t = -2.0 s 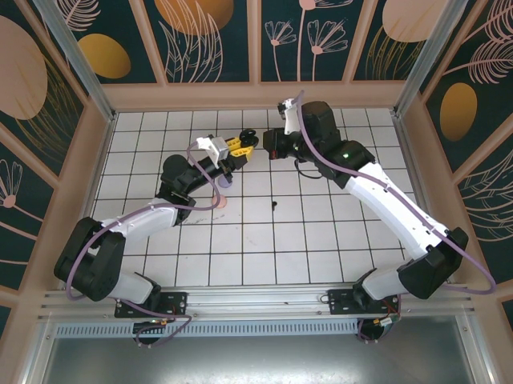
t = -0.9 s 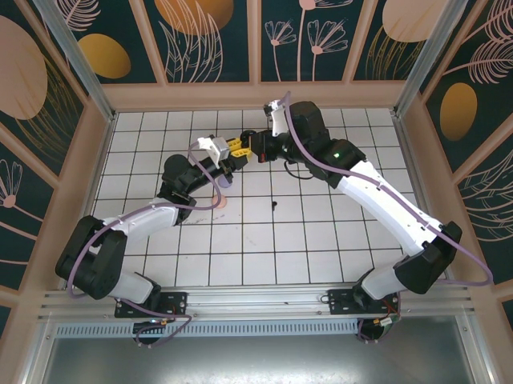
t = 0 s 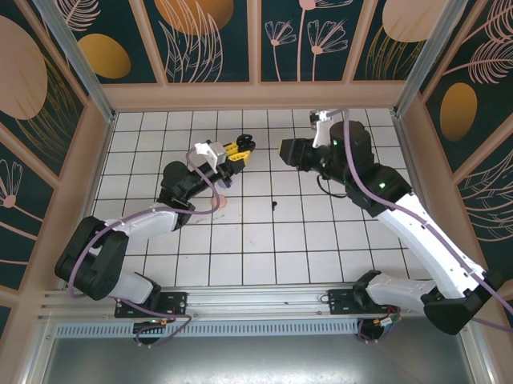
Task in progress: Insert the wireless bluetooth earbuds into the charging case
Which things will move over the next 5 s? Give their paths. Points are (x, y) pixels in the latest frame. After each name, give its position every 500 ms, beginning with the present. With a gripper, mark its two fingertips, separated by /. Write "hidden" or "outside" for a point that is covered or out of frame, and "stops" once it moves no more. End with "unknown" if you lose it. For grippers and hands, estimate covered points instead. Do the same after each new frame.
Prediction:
black round charging case: (245, 143) (235, 151) (230, 155) (230, 156) (229, 156) (229, 157) (229, 156) (231, 153) (236, 147) (247, 140) (247, 141)
robot's left gripper: (245, 148)/(248, 151) (235, 156)/(238, 159) (231, 160)/(234, 163) (230, 161)/(233, 164) (230, 161)/(233, 164) (230, 161)/(233, 165) (230, 161)/(233, 164) (230, 157)/(233, 161) (237, 151)/(240, 155) (247, 145)/(249, 148) (248, 145)/(250, 149)
robot's right gripper: (281, 144)/(291, 144) (278, 182)/(297, 185) (272, 191)/(289, 193) (271, 198)/(283, 199) (269, 201)/(279, 203) (272, 202)/(278, 202) (273, 199)/(275, 200) (275, 162)/(276, 163) (273, 114)/(275, 114) (264, 119)/(266, 118) (254, 128)/(256, 127)

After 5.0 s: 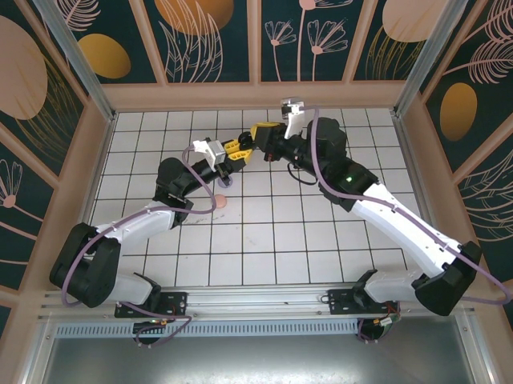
robot's right gripper: (254, 128)/(256, 127) (251, 131)/(253, 131) (251, 131)/(253, 131) (252, 134)/(253, 134) (247, 136)/(248, 136) (247, 137)/(248, 137) (248, 137)/(249, 137) (248, 137)/(251, 137) (250, 137)/(252, 137) (246, 140)/(247, 140) (241, 140)/(255, 138)

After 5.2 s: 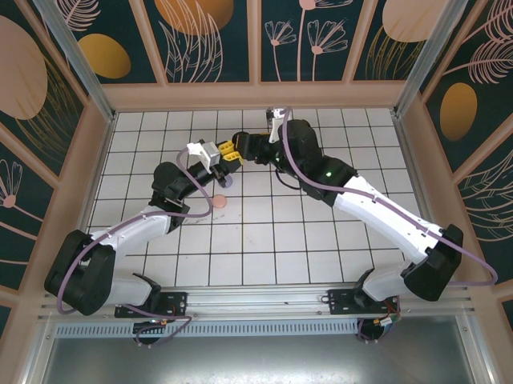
black round charging case: (240, 142) (245, 145) (250, 150) (254, 155) (259, 161) (261, 166) (262, 169) (262, 173) (261, 177) stops
robot's left gripper: (242, 146)/(244, 149) (242, 144)/(244, 148) (247, 150)/(249, 153) (254, 161)/(256, 164) (257, 162)/(258, 165) (257, 158)/(259, 162) (260, 166)/(262, 167) (260, 175)/(263, 175) (258, 178)/(261, 178) (247, 174)/(268, 172) (236, 143)/(260, 144)
robot's right gripper: (241, 138)/(259, 137) (243, 132)/(264, 132) (272, 119)/(281, 120) (266, 128)/(267, 128) (255, 144)/(255, 144) (276, 151)/(276, 151) (297, 172)/(304, 174) (298, 170)/(306, 173) (298, 170)/(308, 172) (298, 167)/(312, 171) (307, 158)/(333, 168)

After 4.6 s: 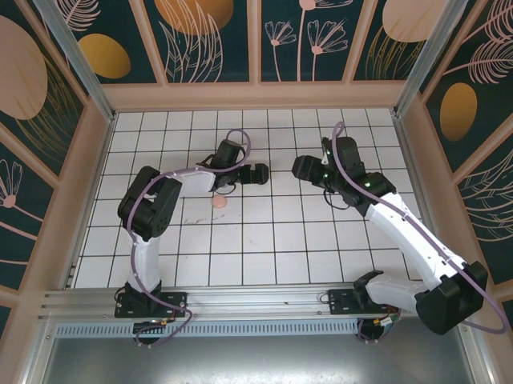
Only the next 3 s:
robot's left gripper: (244, 175)/(265, 173) (233, 133)/(258, 136) (189, 131)/(221, 138) (141, 168)/(173, 168) (140, 182)/(170, 180) (138, 171)/(167, 169) (139, 172)/(167, 170)
robot's right gripper: (297, 166)/(315, 171) (310, 157)/(337, 166) (351, 155)/(380, 169) (356, 178)/(384, 188) (356, 173)/(384, 181) (350, 170)/(377, 174) (349, 170)/(376, 175)

